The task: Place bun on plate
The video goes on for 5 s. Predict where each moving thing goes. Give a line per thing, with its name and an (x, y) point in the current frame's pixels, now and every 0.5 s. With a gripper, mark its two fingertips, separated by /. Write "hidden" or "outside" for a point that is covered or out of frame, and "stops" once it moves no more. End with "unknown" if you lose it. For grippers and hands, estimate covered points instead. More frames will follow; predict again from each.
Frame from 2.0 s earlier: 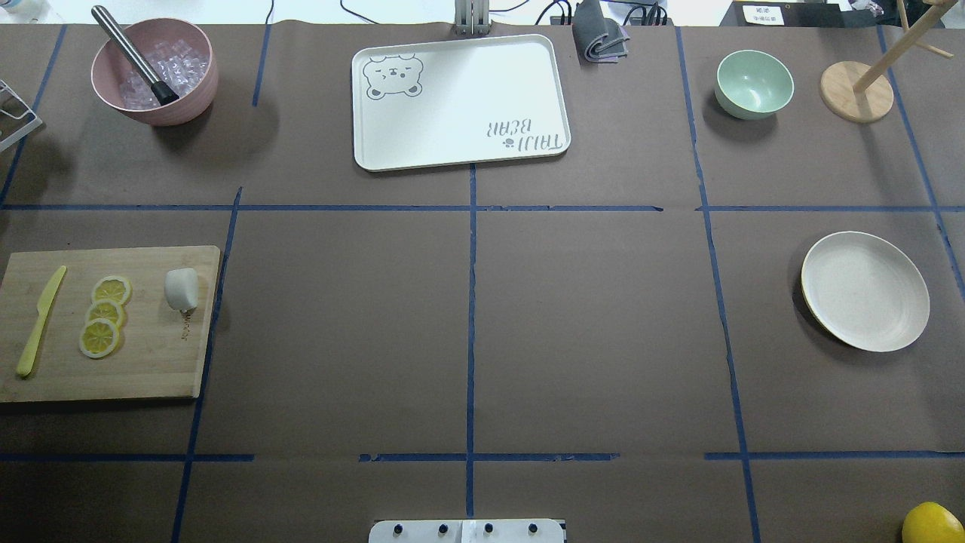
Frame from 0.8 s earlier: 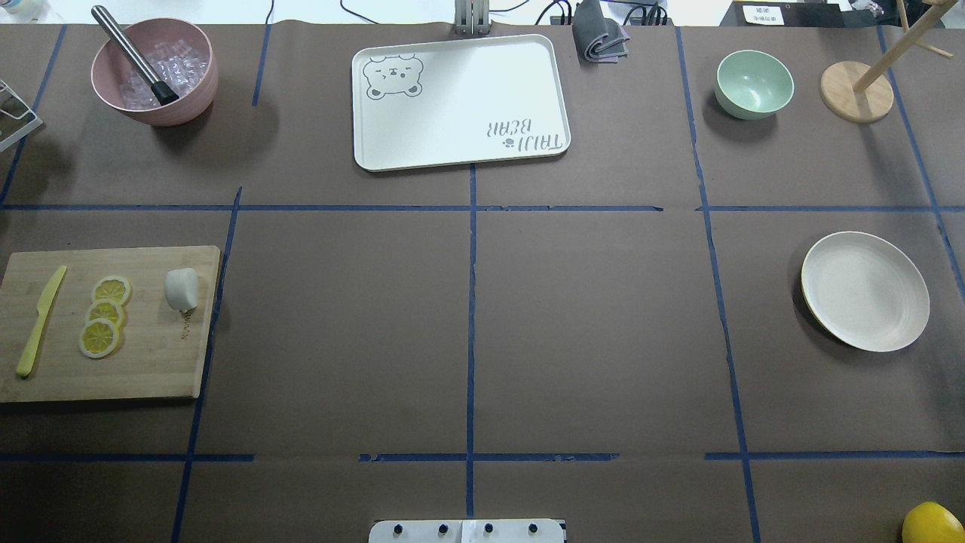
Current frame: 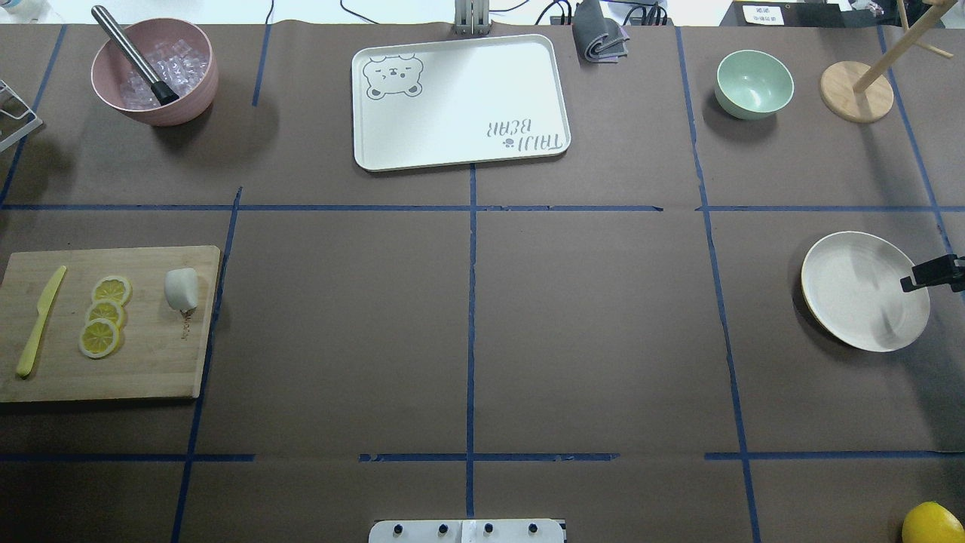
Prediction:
round white plate: (866, 291) (866, 291) (849, 292) (776, 275) (600, 260) (461, 276) (457, 291) stops
robot's right gripper: (902, 286)/(948, 286) (899, 300)/(938, 300) (908, 298)/(913, 298) (843, 264)/(846, 264) (643, 252)/(645, 252) (520, 275)/(523, 276) (513, 294)/(523, 295) (509, 274)/(552, 280) (626, 206)/(680, 203) (837, 193)/(888, 172) outside

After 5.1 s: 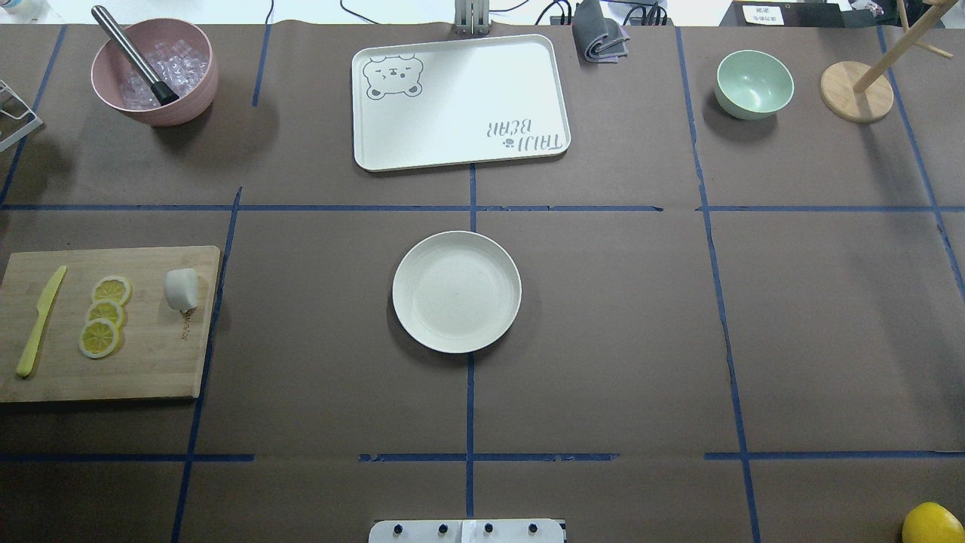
small white bun: (182, 288) (182, 288) (182, 288) (182, 288) (182, 288) (182, 288) (194, 282) hidden hidden hidden (461, 300)
robot's left gripper: outside outside outside (92, 262)/(148, 260) (149, 288)/(205, 284) (170, 297)/(206, 296) (196, 292)/(203, 292) (308, 279)/(316, 278) (444, 295)/(452, 293) (469, 307)/(485, 303) (453, 307)/(501, 295)

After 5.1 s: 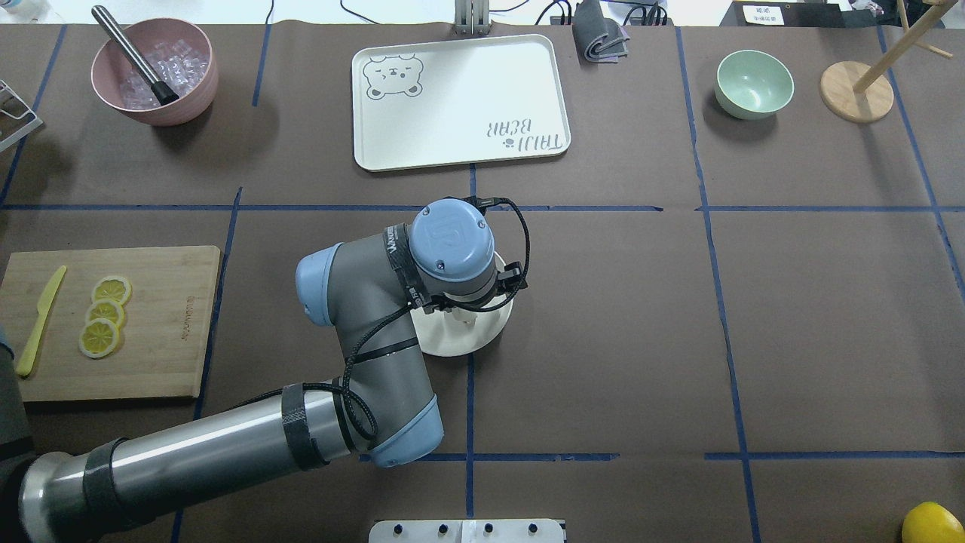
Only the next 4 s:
robot's left gripper: (452, 306)/(502, 293) (417, 295)/(476, 283) (260, 264)/(325, 268) (41, 219)/(103, 237) outside outside outside stops

